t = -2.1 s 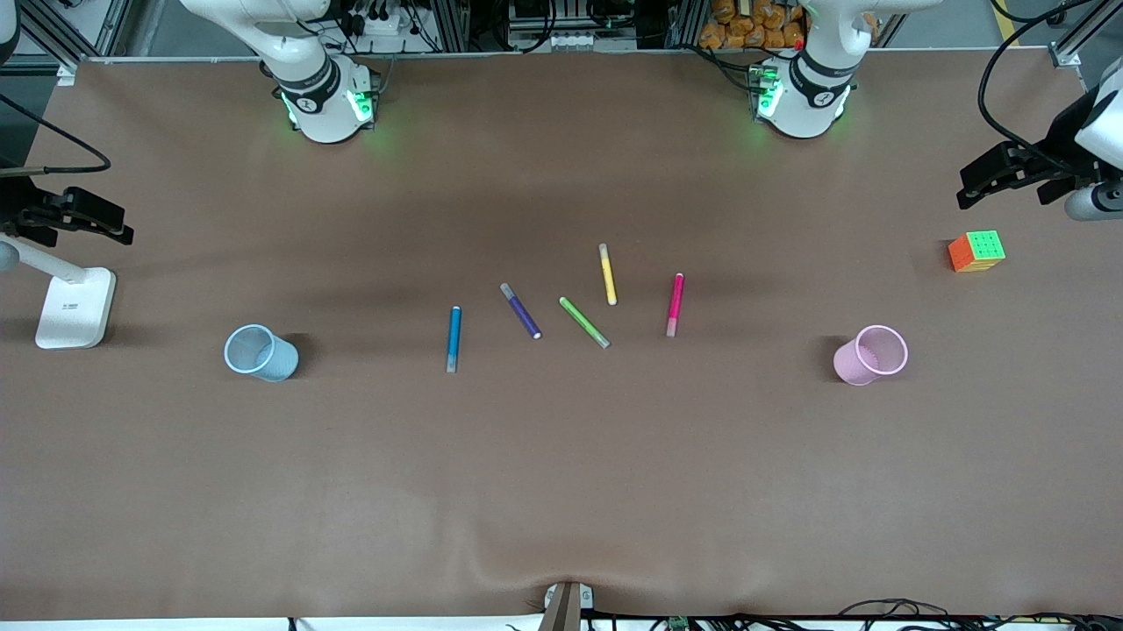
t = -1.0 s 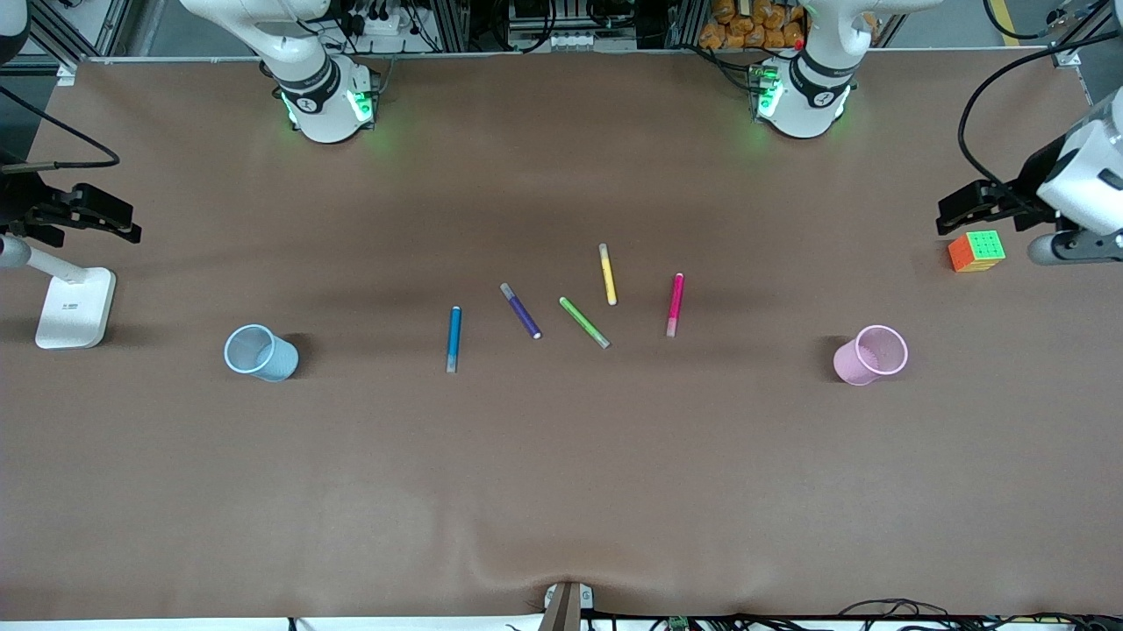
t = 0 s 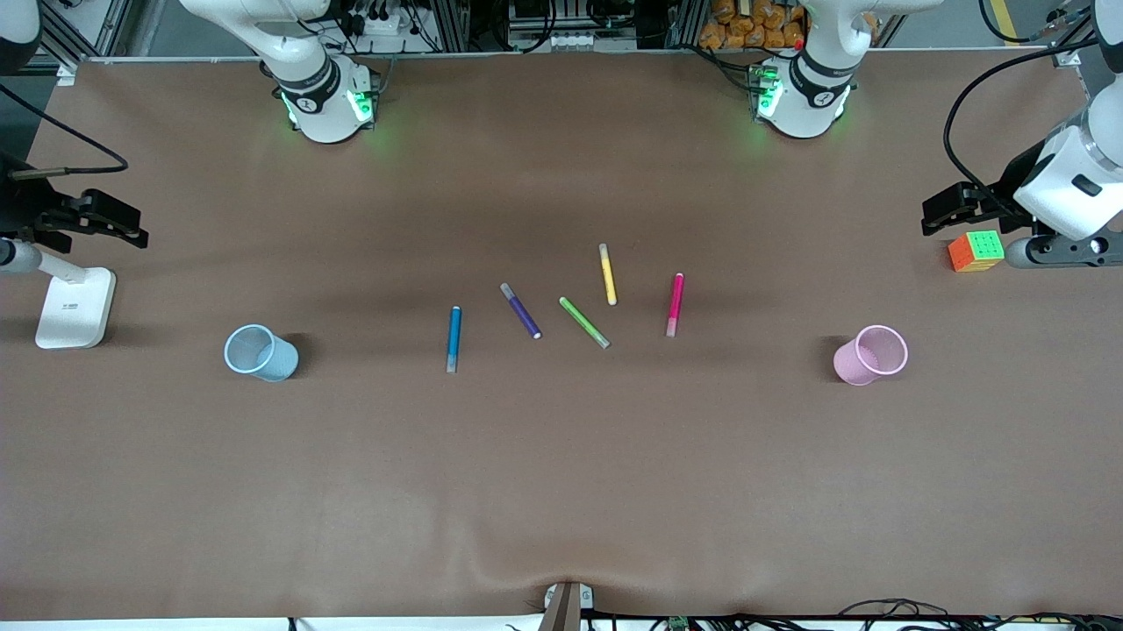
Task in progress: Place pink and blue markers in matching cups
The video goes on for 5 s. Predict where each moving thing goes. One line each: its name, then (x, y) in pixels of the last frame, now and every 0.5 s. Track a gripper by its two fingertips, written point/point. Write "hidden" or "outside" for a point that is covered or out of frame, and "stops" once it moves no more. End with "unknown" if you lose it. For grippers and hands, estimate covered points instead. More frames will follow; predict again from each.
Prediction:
robot's left gripper: (929, 232)/(1000, 228) (929, 231)/(1000, 227) (919, 234)/(990, 231) (848, 256)/(912, 258) (797, 271)/(857, 270) (725, 298)/(780, 294) (710, 315)/(760, 310) (685, 319)/(730, 315) (671, 310)/(709, 311) (664, 309)/(695, 315) (663, 314)/(686, 319)
robot's right gripper: (73, 247)/(144, 242) (86, 250)/(156, 243) (94, 251)/(163, 244) (99, 252)/(169, 245) (113, 253)/(183, 244) (186, 277)/(252, 269) (223, 287)/(287, 280) (253, 281)/(317, 278) (305, 300)/(366, 299) (377, 327)/(432, 326) (402, 344)/(451, 342)

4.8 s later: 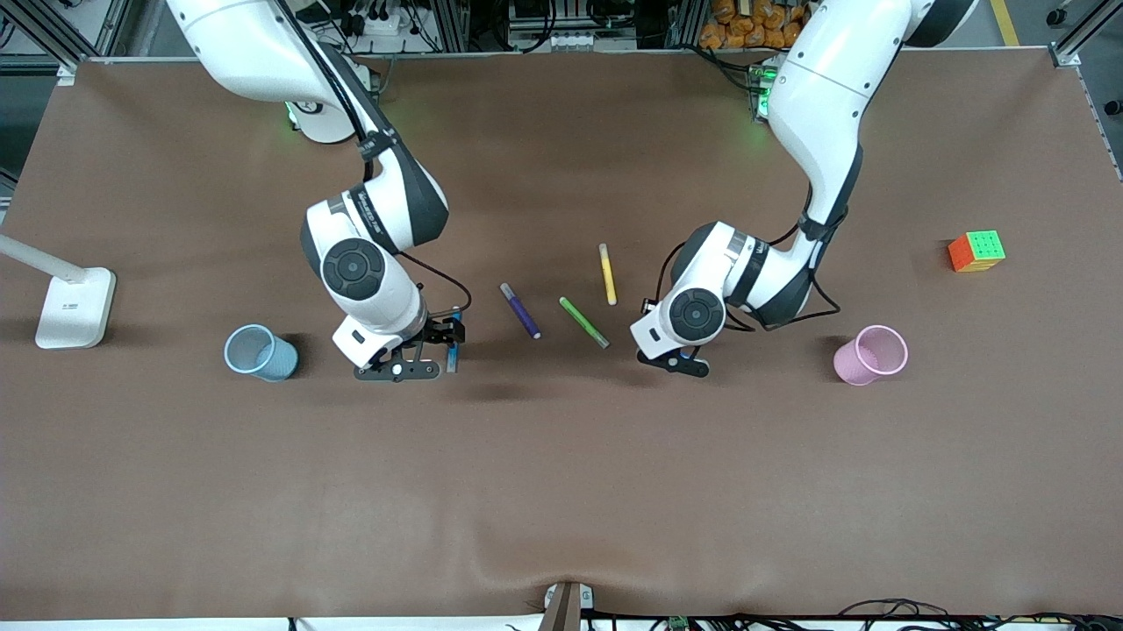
pink marker: hidden hidden hidden (781, 328) (845, 333) (902, 330) (929, 321) (944, 308) (955, 303) (929, 305) (910, 319)
blue marker: (453, 338) (453, 338) (453, 338) (453, 338) (453, 338) (453, 338) (453, 339) (434, 343) (392, 350) (344, 363) (291, 364)
robot's left gripper: (664, 311)/(688, 317) (666, 316)/(682, 320) (675, 328)/(683, 330) (746, 343)/(755, 344) (853, 347)/(864, 349) (906, 339)/(917, 344) (927, 327)/(937, 334) (927, 314)/(935, 322) (950, 307)/(956, 317) (923, 301)/(927, 311) (908, 310)/(911, 321)
robot's right gripper: (399, 344)/(449, 342) (412, 344)/(461, 342) (430, 345)/(475, 345) (435, 345)/(480, 346) (431, 350)/(475, 351) (431, 354)/(475, 355) (445, 358)/(462, 358) (441, 358)/(449, 357) (395, 368)/(403, 365) (345, 384)/(355, 378) (291, 387)/(300, 380)

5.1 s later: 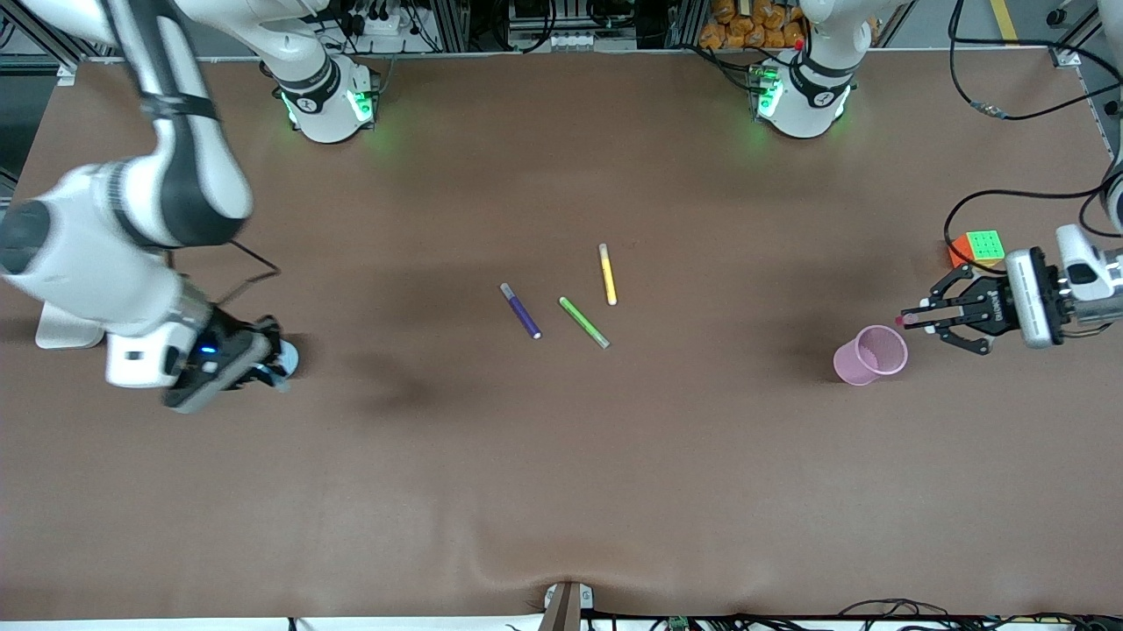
pink marker: (905, 324) (887, 346) (876, 355) stops
blue marker: (275, 363) (236, 358) (237, 354) (244, 352) (247, 353) (249, 354) (254, 354) (261, 358) stops
robot's left gripper: (901, 315)/(904, 325) (887, 336)/(889, 345) (879, 349)/(881, 358) (887, 335)/(894, 372) (910, 328)/(938, 375) (884, 326)/(938, 352) (861, 334)/(923, 340) (907, 323)/(975, 326) (957, 271)/(1026, 266) (960, 218)/(1029, 209) (953, 195)/(1023, 186)
robot's right gripper: (270, 381)/(279, 373) (234, 370)/(240, 361) (242, 363)/(247, 354) (245, 363)/(247, 353) (240, 368)/(242, 358) (246, 357)/(247, 347) (254, 355)/(255, 345) (251, 367)/(253, 331) (230, 381)/(235, 332) (199, 364)/(214, 317) (148, 344)/(181, 306)

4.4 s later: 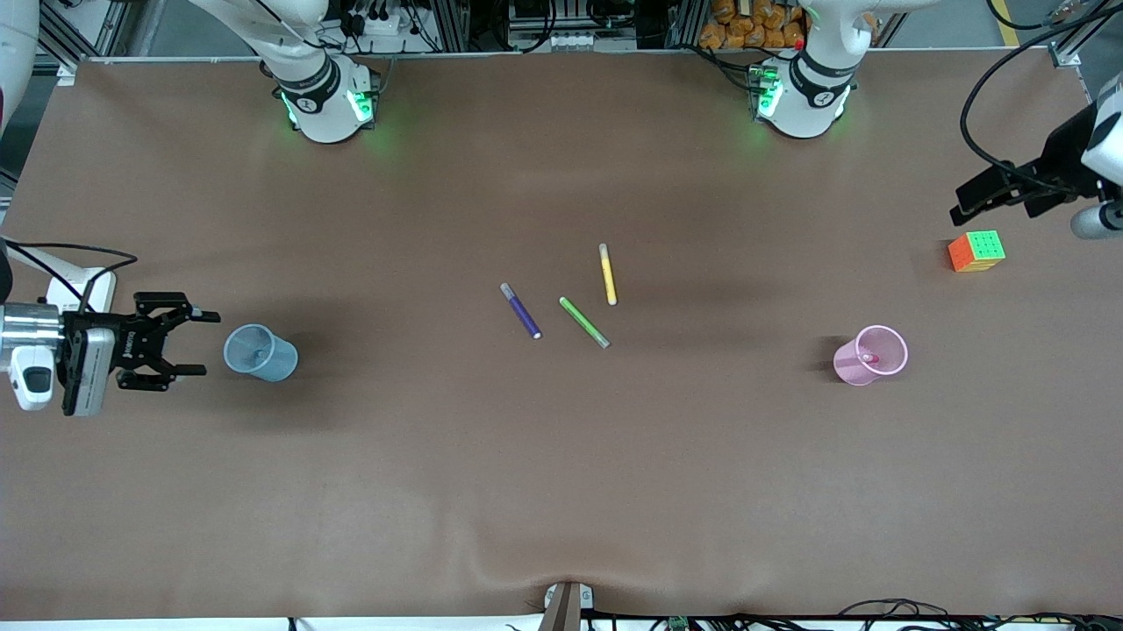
robot's left gripper: (959, 222)/(1027, 213) (954, 198)/(1022, 189) (952, 193)/(1022, 184) (947, 186)/(1017, 179) (968, 168)/(1039, 160) (969, 165)/(1041, 157) (977, 170)/(1050, 163) (985, 178)/(1060, 172) (985, 183)/(1060, 177) stops
robot's right gripper: (206, 368)/(219, 319) (154, 348)/(184, 308) (135, 331)/(180, 299) (108, 302)/(168, 285) (78, 268)/(145, 265) (60, 234)/(129, 235) (69, 228)/(137, 229) (76, 228)/(143, 230) (80, 228)/(147, 230) (87, 229)/(153, 230) (94, 230)/(161, 230)

